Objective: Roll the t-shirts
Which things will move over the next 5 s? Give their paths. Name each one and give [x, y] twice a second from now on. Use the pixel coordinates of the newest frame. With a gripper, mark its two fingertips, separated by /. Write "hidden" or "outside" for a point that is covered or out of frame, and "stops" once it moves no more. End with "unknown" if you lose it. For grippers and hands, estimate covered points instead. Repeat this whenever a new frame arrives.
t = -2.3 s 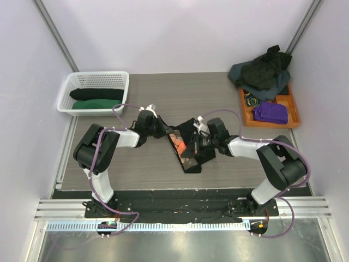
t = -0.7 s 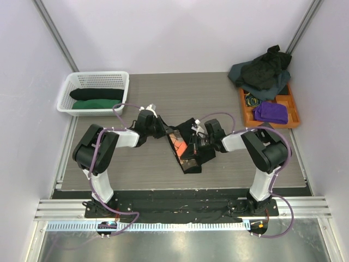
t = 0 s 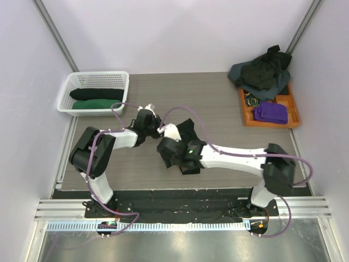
robot's left gripper: [169, 132]/[170, 131] [169, 133]/[170, 132] [168, 133]/[169, 133] [168, 133]/[169, 132] [168, 133]/[169, 133] [161, 131]/[170, 125] [165, 133]/[172, 127] [170, 134]/[178, 128] [169, 131]/[177, 125] [169, 130]/[171, 129] [169, 130]/[171, 129]
robot's right gripper: [169, 158]/[183, 151] [170, 158]/[181, 149] [171, 155]/[181, 147] [173, 153]/[181, 147] [178, 152]/[179, 151] [184, 154]/[186, 152] [183, 151]/[186, 150] [177, 149]/[179, 150] [177, 150]/[179, 151] [177, 152]/[179, 152] [178, 153]/[185, 155]

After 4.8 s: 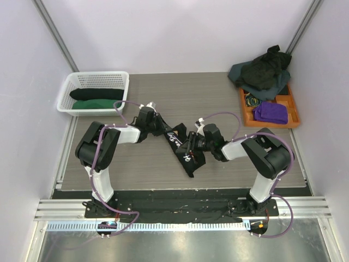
robot's right gripper: [177, 152]/[181, 153] [183, 159]/[189, 160] [184, 161]/[189, 162] [188, 168]/[195, 169] [196, 167]/[207, 168] [195, 156]/[195, 156] [192, 165]/[193, 165] [176, 161]/[194, 152] [176, 158]/[188, 147] [180, 154]/[186, 148] [185, 152]/[186, 151]

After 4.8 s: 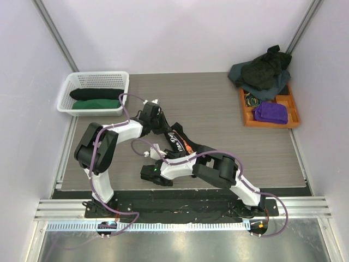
black printed t-shirt: [186, 149] [187, 150] [188, 151] [187, 151] [186, 151] [184, 151] [183, 152] [179, 153] [177, 155] stops
robot's left gripper: [170, 130]/[171, 130] [163, 130]/[174, 126] [155, 131]/[169, 126] [157, 136]/[167, 127] [159, 136]/[168, 127] [162, 135]/[168, 130] [165, 133]/[165, 133] [158, 139]/[158, 139] [156, 139]/[156, 139] stops
robot's right gripper: [184, 153]/[185, 151] [186, 154]/[188, 152] [185, 153]/[188, 152] [182, 154]/[185, 153] [180, 155]/[183, 154] [180, 156]/[182, 154] [180, 156]/[182, 155] [177, 163]/[188, 156] [193, 160]/[208, 158] [194, 171]/[205, 173] [195, 162]/[207, 165]

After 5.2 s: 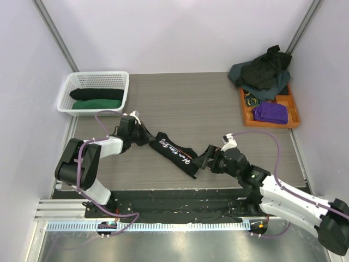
black printed t-shirt: [177, 154] [176, 153] [174, 152] [174, 145] [172, 134] [167, 132] [174, 148] [178, 155] [181, 160] [182, 164] [180, 170]
white plastic basket: [94, 93] [94, 93] [94, 93] [94, 93] [94, 93] [94, 93] [94, 93] [94, 93] [95, 102] [122, 103] [133, 103]
plain black rolled t-shirt: [97, 94] [97, 94] [97, 94] [97, 94] [97, 94] [97, 94] [97, 94] [97, 94] [96, 103] [123, 104] [134, 103]
green rolled t-shirt: [97, 104] [97, 104] [97, 104] [97, 104] [97, 104] [97, 104] [97, 104] [97, 104] [100, 113] [125, 115] [135, 115]
robot's left gripper: [155, 139]/[155, 139] [155, 138]/[155, 138] [154, 138]/[154, 138] [154, 139]/[154, 139] [146, 117]/[146, 117] [140, 113]/[142, 112] [126, 111]/[138, 107] [123, 100]/[135, 98] [127, 110]/[131, 109] [160, 116]/[163, 116] [164, 110]/[177, 111]
robot's right gripper: [194, 161]/[206, 164] [187, 163]/[200, 165] [187, 160]/[191, 161] [192, 157]/[193, 157] [182, 139]/[184, 138] [176, 136]/[178, 136] [189, 158]/[191, 158] [193, 164]/[195, 164] [197, 168]/[199, 168] [199, 172]/[201, 172] [198, 179]/[200, 179]

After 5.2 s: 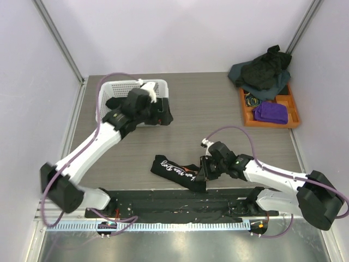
black printed t-shirt: [179, 172] [173, 169] [173, 167] [173, 166] [174, 163] [174, 163] [172, 163] [163, 148] [141, 112] [133, 109] [135, 111]
robot's left gripper: [155, 117]/[173, 118] [141, 156]/[158, 154] [140, 165]/[153, 160] [152, 162]/[152, 162] [151, 160]/[151, 160] [152, 158]/[152, 158] [152, 157]/[152, 157] [141, 145]/[142, 145] [121, 107]/[121, 107] [111, 104]/[111, 104] [115, 106]/[115, 106]
robot's right gripper: [197, 179]/[199, 179] [192, 169]/[193, 168] [191, 167]/[193, 166] [190, 166]/[192, 165] [193, 158]/[205, 156] [189, 162]/[200, 163] [191, 164]/[192, 164] [183, 148]/[186, 148] [160, 111]/[163, 111] [147, 107]/[150, 107] [149, 113]/[151, 113]

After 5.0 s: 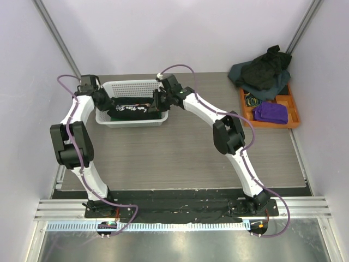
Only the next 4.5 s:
robot's left gripper: [115, 106]/[115, 106] [115, 110]/[118, 108] [109, 102]/[115, 99] [117, 100]/[118, 99] [119, 108]/[119, 108] [118, 108]/[118, 108] [122, 96]/[123, 96] [137, 105]/[137, 105] [135, 102]/[137, 101] [163, 98]/[167, 97]
robot's right gripper: [149, 113]/[151, 113] [147, 113]/[152, 113] [148, 108]/[160, 108] [152, 104]/[153, 104] [147, 113]/[147, 113] [157, 111]/[157, 111] [149, 104]/[149, 104] [150, 108]/[150, 108] [153, 105]/[153, 105] [188, 96]/[188, 96]

